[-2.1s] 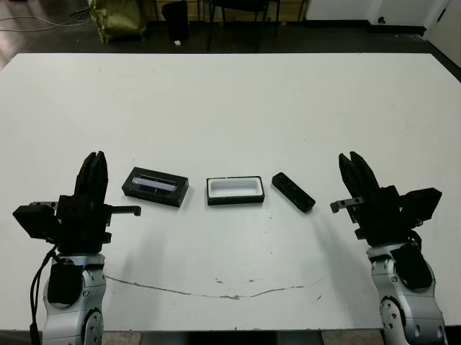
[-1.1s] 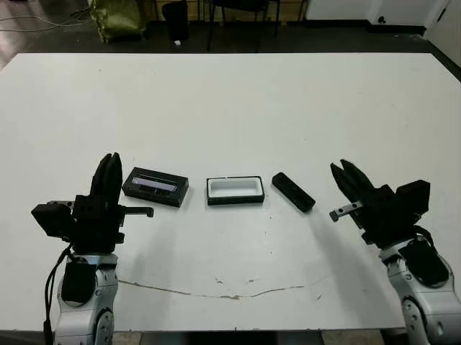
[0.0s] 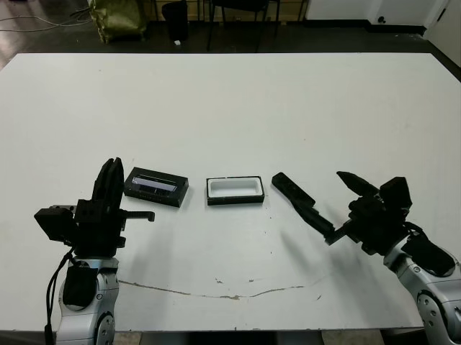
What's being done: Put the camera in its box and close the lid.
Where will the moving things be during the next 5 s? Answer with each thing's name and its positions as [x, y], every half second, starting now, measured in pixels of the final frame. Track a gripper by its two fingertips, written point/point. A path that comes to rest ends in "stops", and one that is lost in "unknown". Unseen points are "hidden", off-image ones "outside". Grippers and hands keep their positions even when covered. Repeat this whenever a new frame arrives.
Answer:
black stick camera: [293, 192] [293, 192] [293, 192] [293, 192] [293, 192] [293, 192] [293, 190] [301, 170] [285, 130] [252, 144] [243, 171]
right gripper: [292, 201]/[336, 172] [284, 206]/[328, 178] [285, 207]/[327, 179] [285, 206]/[327, 179] [285, 207]/[324, 181] [294, 203]/[314, 189] [297, 201]/[311, 189] [306, 183]/[320, 172] [293, 143]/[305, 126] [265, 153]/[269, 134] [255, 177]/[257, 158]

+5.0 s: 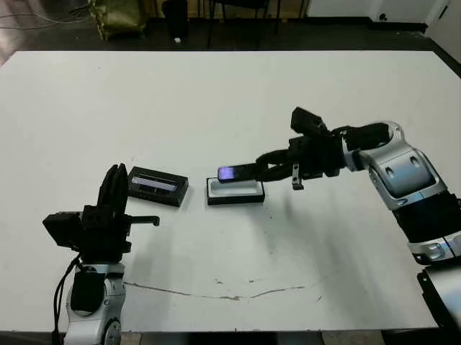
black stick camera: [243, 172] [243, 179] [242, 183] [235, 183] [233, 185] [233, 185] stops
left gripper: [115, 165]/[122, 164] [116, 165]/[123, 164] [117, 165]/[124, 165] [118, 167]/[125, 166] [118, 167]/[125, 167] [119, 168]/[126, 167] [119, 168]/[126, 167] [118, 167]/[125, 166] [110, 158]/[116, 158] [84, 100]/[94, 102] [122, 83]/[126, 89]
right gripper: [255, 178]/[256, 160] [255, 184]/[256, 166] [254, 188]/[254, 170] [246, 187]/[245, 170] [244, 189]/[244, 172] [241, 190]/[243, 169] [237, 185]/[243, 150] [251, 162]/[263, 125] [306, 139]/[321, 128] [322, 164]/[332, 158] [321, 165]/[331, 160]

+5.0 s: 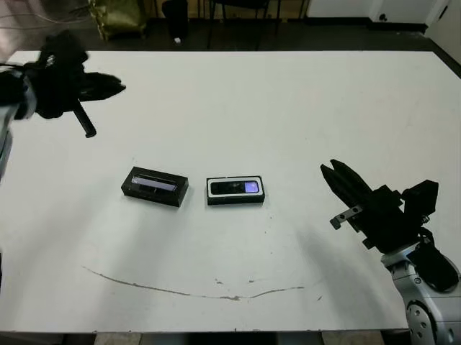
black box lid: [155, 187] [155, 187] [155, 187] [155, 187] [154, 187] [151, 194] [152, 202] [154, 209] [156, 213] stops
left gripper: [121, 81]/[125, 87] [136, 110]/[140, 116] [148, 137]/[151, 143] [145, 156]/[147, 162] [141, 165]/[140, 170] [132, 176]/[130, 180] [129, 186]/[127, 191] [128, 200]/[126, 206] [121, 201]/[119, 207] [97, 158]/[98, 166] [88, 136]/[99, 150]
right gripper: [321, 165]/[331, 160] [321, 167]/[331, 161] [321, 168]/[331, 163] [319, 169]/[330, 164] [319, 170]/[328, 166] [318, 170]/[328, 165] [319, 170]/[329, 165] [319, 171]/[329, 166] [317, 172]/[327, 167] stops

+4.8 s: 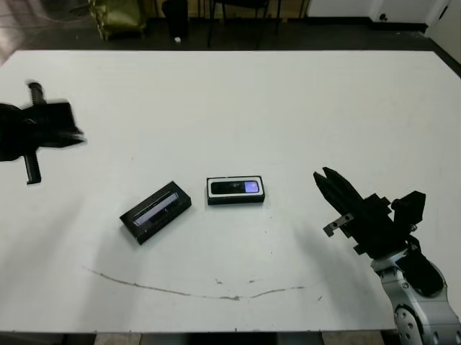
black box lid: [156, 213] [156, 213] [156, 213] [156, 213] [156, 213] [156, 213] [156, 213] [156, 213] [156, 211] [158, 198] [157, 145]
left gripper: [83, 133]/[86, 141] [96, 140]/[119, 163] [111, 150]/[148, 189] [128, 169]/[162, 220] [136, 180]/[168, 228] [136, 184]/[166, 230] [134, 187]/[164, 231] [134, 194]/[164, 233] [136, 201]/[162, 229] [137, 192]/[162, 214] [133, 136]/[160, 164]

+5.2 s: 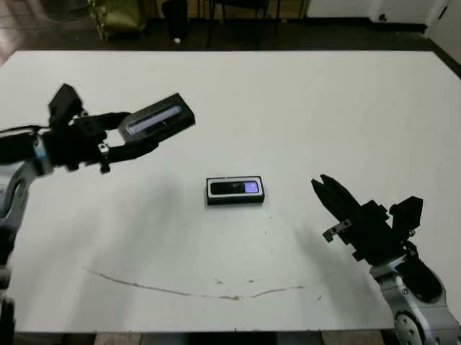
black box lid: [156, 124] [195, 145] [210, 165] [216, 175] [223, 181] [225, 184] [229, 185] [238, 185] [241, 188] [240, 189] [236, 190]
left gripper: [132, 114]/[158, 144] [175, 131]/[191, 162] [193, 149]/[204, 181] [200, 158]/[210, 190] [206, 167]/[215, 198] [207, 172]/[218, 203] [210, 174]/[222, 206] [219, 173]/[230, 205] [225, 173]/[233, 206] [232, 173]/[236, 211] [240, 172]/[238, 219]

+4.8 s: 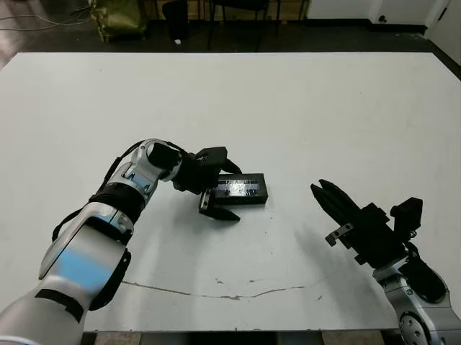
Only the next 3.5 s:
left gripper: [241, 172]/[240, 219] [238, 170]/[236, 219] [236, 162]/[244, 198] [233, 153]/[252, 178] [240, 158]/[254, 168] [234, 173]/[240, 177] [229, 177]/[234, 180] [205, 153]/[212, 156]
right gripper: [311, 185]/[319, 180] [310, 185]/[319, 180] [309, 186]/[317, 182] [307, 187]/[315, 183] [306, 187]/[315, 182] [306, 185]/[315, 180] [307, 186]/[315, 181] [315, 176]/[325, 171]

